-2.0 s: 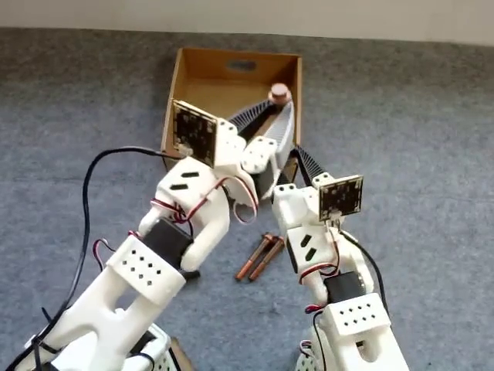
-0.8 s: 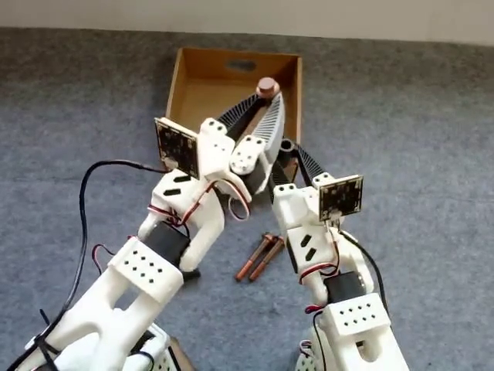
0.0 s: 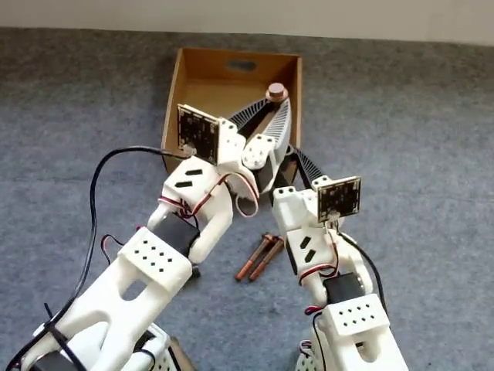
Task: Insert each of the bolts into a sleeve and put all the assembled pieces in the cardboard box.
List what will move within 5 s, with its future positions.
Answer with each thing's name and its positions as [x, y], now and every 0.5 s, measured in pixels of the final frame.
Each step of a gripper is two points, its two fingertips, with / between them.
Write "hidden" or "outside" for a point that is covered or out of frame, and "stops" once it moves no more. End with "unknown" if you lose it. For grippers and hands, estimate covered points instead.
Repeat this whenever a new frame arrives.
copper bolt: [278, 110] [278, 112] [287, 129] [285, 140] [282, 145] [284, 148] [285, 150] [286, 159] [286, 159] [278, 131] [264, 114]
black sleeve: [286, 152] [286, 152] hidden hidden hidden hidden hidden [286, 157] [285, 156] [277, 127] [263, 107]
left gripper: [269, 99]/[288, 99] [269, 102]/[288, 102] [279, 117]/[296, 120] [277, 129]/[294, 132] [274, 135]/[292, 138] [274, 136]/[293, 142] [272, 136]/[293, 144] [259, 145]/[280, 155] [162, 173]/[175, 177] [124, 188]/[133, 190] [125, 189]/[134, 191]
right gripper: [276, 152]/[295, 149] [276, 152]/[295, 149] [276, 155]/[295, 152] [275, 156]/[294, 153] [274, 158]/[292, 155] [275, 157]/[294, 153] [276, 155]/[294, 151] [276, 155]/[295, 151] [273, 155]/[295, 151] [266, 125]/[287, 123] [253, 106]/[272, 104]

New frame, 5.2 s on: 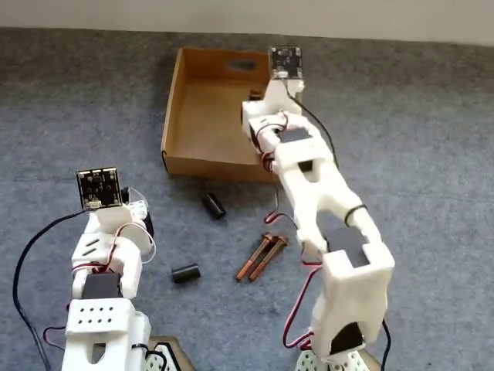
copper bolt: [258, 114] hidden hidden hidden hidden hidden hidden hidden hidden [252, 151] [252, 151]
black sleeve: [256, 106] hidden hidden hidden hidden hidden hidden hidden hidden [253, 152] [253, 152]
right gripper: [248, 107]/[266, 104] [248, 117]/[266, 115] [249, 128]/[266, 126] [249, 139]/[266, 137] [248, 144]/[265, 142] [248, 149]/[264, 146] [246, 152]/[263, 149] [244, 152]/[262, 150] [242, 152]/[262, 150] [251, 124]/[272, 121] [275, 90]/[296, 88]

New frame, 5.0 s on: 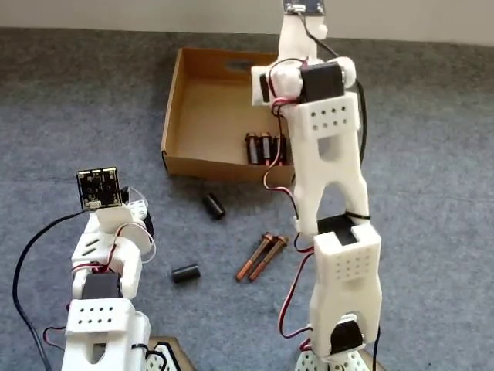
black sleeve: [214, 206] [214, 206] [214, 206] hidden hidden hidden hidden hidden hidden hidden [341, 208]
left gripper: [125, 188]/[134, 189] [125, 188]/[134, 189] [125, 188]/[134, 189] [113, 189]/[121, 191] [113, 189]/[121, 191] [113, 189]/[121, 191] [113, 189]/[121, 191] [113, 189]/[121, 191] [113, 189]/[121, 191] [124, 193]/[133, 194] [153, 203]/[162, 205]
right gripper: [275, 90]/[296, 88] [240, 120]/[262, 116] [218, 174]/[238, 165] [214, 209]/[232, 198] [205, 212]/[225, 199] [213, 211]/[227, 203] [243, 217]/[258, 208] [279, 222]/[294, 215] [314, 227]/[331, 222] [331, 221]/[348, 219] [331, 209]/[351, 211]

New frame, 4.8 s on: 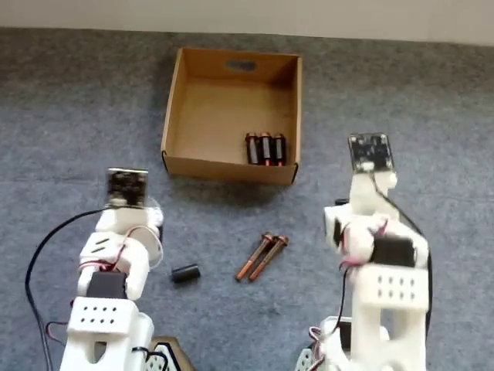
black sleeve: [342, 208] [339, 208] [346, 211] [358, 213] [360, 213] [359, 215] [358, 216] [350, 217] [344, 218] stops
copper bolt: [255, 256] [255, 256] [255, 256] [255, 256] [255, 256] [242, 248] [209, 226] [174, 225] [162, 235] [159, 239] [156, 243]
left gripper: [141, 198]/[151, 199] [170, 210]/[180, 214] [230, 223]/[245, 231] [249, 234]/[266, 244] [254, 241]/[267, 249] [245, 234]/[255, 242] [211, 210]/[221, 215] [176, 208]/[186, 212] [163, 217]/[174, 221] [160, 221]/[171, 224] [158, 224]/[169, 227]
right gripper: [333, 210]/[352, 210] [328, 208]/[349, 212] [335, 210]/[356, 216] [346, 212]/[367, 218] [349, 212]/[370, 219] [348, 213]/[369, 220] [346, 215]/[367, 221] [338, 216]/[359, 222] [333, 217]/[354, 223] stops

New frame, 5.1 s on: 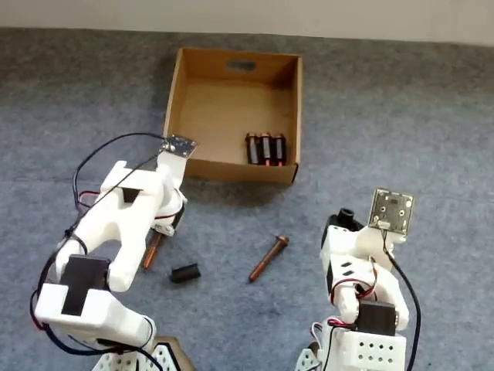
black sleeve: [344, 218] [326, 184] [302, 161] [288, 158] [288, 161] hidden hidden hidden hidden hidden hidden
copper bolt: [155, 243] hidden [147, 104] [200, 113] [255, 129] [278, 138] [285, 137] [287, 137] [291, 138] stops
left gripper: [157, 224]/[168, 228] [151, 172]/[164, 175] [140, 113]/[161, 112] [189, 98]/[214, 96] [245, 113]/[270, 114] [269, 122]/[291, 128] [276, 122]/[297, 129] [279, 120]/[301, 128] [284, 121]/[307, 128] [285, 121]/[306, 130] [282, 125]/[303, 134]
right gripper: [333, 217]/[354, 223] [315, 186]/[336, 186] [289, 162]/[312, 160] [275, 159]/[299, 156] [274, 162]/[298, 159] stops

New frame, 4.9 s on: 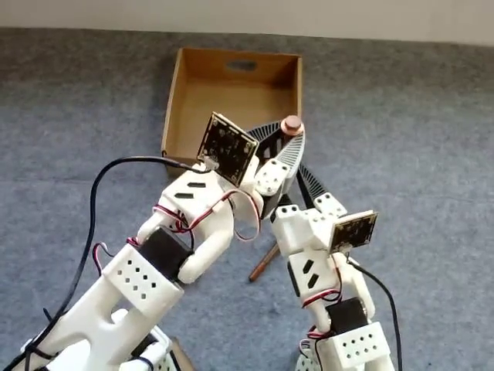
black sleeve: hidden hidden hidden hidden hidden [289, 163] [287, 165] [285, 167] [287, 156] [262, 102] hidden
copper bolt: [290, 141] [292, 144] [287, 149] [283, 154] [281, 158] [287, 156] [287, 161] [285, 168] [287, 158] [263, 107] [236, 130]
left gripper: [282, 124]/[303, 133] [286, 129]/[303, 138] [280, 136]/[298, 145] [275, 143]/[293, 152] [270, 147]/[290, 156] [268, 141]/[291, 154] [219, 160]/[238, 170] [158, 186]/[171, 190] [135, 202]/[145, 203] stops
right gripper: [276, 164]/[297, 162] [276, 164]/[297, 162] [273, 165]/[295, 162] [271, 166]/[292, 163] [269, 167]/[291, 163] [273, 165]/[295, 162] [272, 166]/[296, 163] [271, 167]/[296, 165] [274, 155]/[299, 153] [252, 103]/[274, 100] [226, 127]/[245, 123]

